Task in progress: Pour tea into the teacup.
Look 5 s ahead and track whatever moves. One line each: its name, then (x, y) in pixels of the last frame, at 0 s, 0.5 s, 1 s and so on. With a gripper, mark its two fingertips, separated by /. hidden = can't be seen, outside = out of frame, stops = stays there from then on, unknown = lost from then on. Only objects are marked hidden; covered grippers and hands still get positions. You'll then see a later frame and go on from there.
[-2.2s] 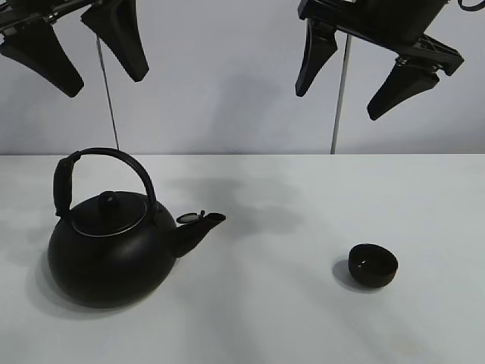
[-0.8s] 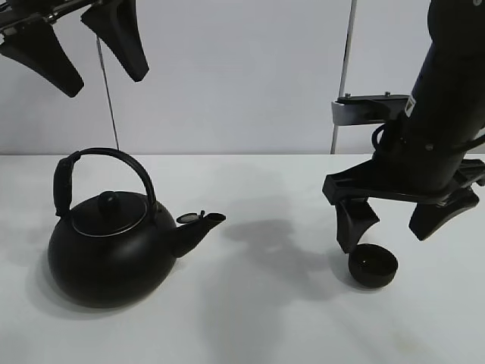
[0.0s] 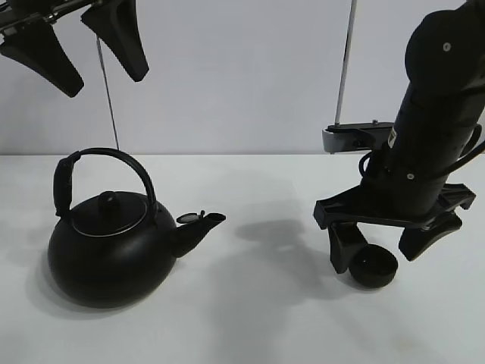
small black teacup: (373, 266) (373, 266) (373, 266) (364, 244) (344, 213) (294, 233) (275, 243) stops
right gripper: (339, 273)/(408, 260) (339, 270)/(409, 259) (343, 277)/(406, 268) (338, 259)/(391, 253) (321, 225)/(368, 222) (273, 248)/(319, 241) (256, 261)/(300, 251) (263, 225)/(320, 217) (276, 177)/(349, 173) (304, 134)/(380, 143) (315, 114)/(393, 129)

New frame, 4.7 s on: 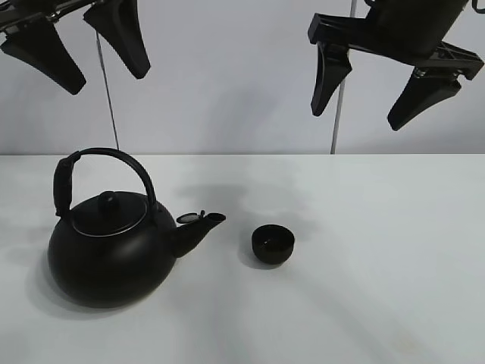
left gripper: (77, 93)/(142, 77) (77, 93)/(142, 77) (77, 93)/(142, 77) (40, 49)/(106, 39) (29, 50)/(61, 42) (39, 87)/(8, 77) (56, 125)/(15, 110) (72, 162)/(25, 143) (88, 193)/(34, 169) (98, 189)/(45, 167) (97, 183)/(45, 163)
right gripper: (316, 115)/(394, 130) (315, 114)/(393, 128) (314, 114)/(393, 128) (305, 92)/(378, 108) (299, 76)/(369, 94) (295, 65)/(364, 84) (294, 61)/(363, 81) (294, 58)/(362, 78) stops

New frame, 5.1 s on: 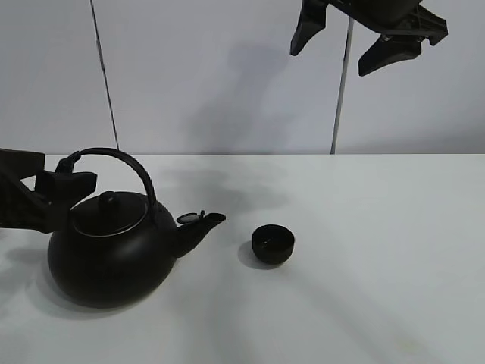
black teapot with arched handle: (118, 240) (118, 240) (118, 240) (117, 232) (131, 186) (154, 188) (176, 191) (180, 194) (177, 197) (176, 200) (178, 203)
left gripper: (96, 182)/(45, 162) (97, 169)/(60, 154) (99, 169)/(79, 158) (99, 162)/(82, 152) (119, 115)/(104, 105) (145, 118)/(132, 108) (172, 122)/(160, 112) (179, 125)/(168, 115) (180, 128)/(170, 117) (182, 131)/(172, 120) (187, 132)/(177, 121)

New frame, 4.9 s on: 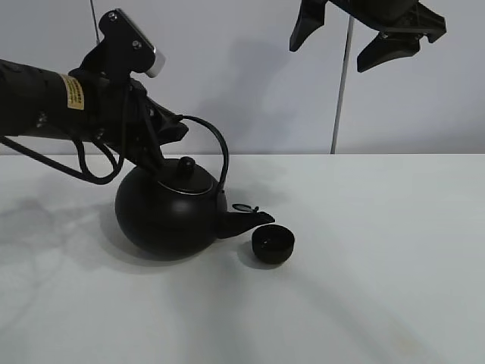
black teapot with arched handle: (178, 202) (178, 203) (178, 203) (177, 203) (177, 202) (175, 195) (171, 157) (128, 169) (114, 186) (109, 205) (103, 223)
left gripper: (186, 132)/(177, 121) (187, 132)/(178, 121) (188, 132)/(178, 121) (188, 132)/(178, 121) (188, 132)/(178, 121) (184, 126)/(174, 115) (166, 89)/(155, 77) (107, 99)/(93, 89) (89, 117)/(75, 106) (82, 135)/(66, 126) (74, 154)/(58, 145)

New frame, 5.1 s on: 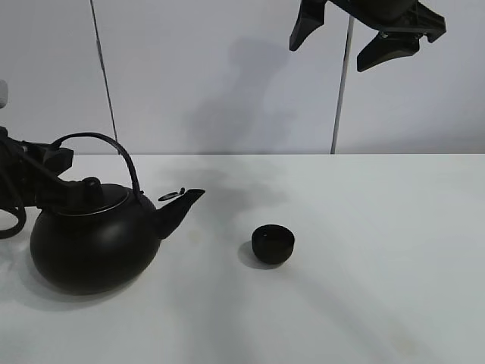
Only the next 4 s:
black teapot with arched handle: (102, 227) (95, 233) (90, 237) stops
left gripper: (72, 158)/(56, 149) (70, 161)/(53, 152) (68, 164)/(46, 156) (63, 157)/(23, 148) (52, 102)/(7, 83) (54, 36)/(27, 11) (61, 47)/(69, 25) (68, 58)/(112, 39) (74, 66)/(144, 50)
right gripper: (293, 51)/(360, 71) (293, 51)/(360, 71) (293, 51)/(360, 71) (293, 51)/(360, 71) (293, 51)/(360, 71) (294, 57)/(362, 78) (297, 80)/(371, 102) (301, 103)/(379, 126) (304, 120)/(386, 145)

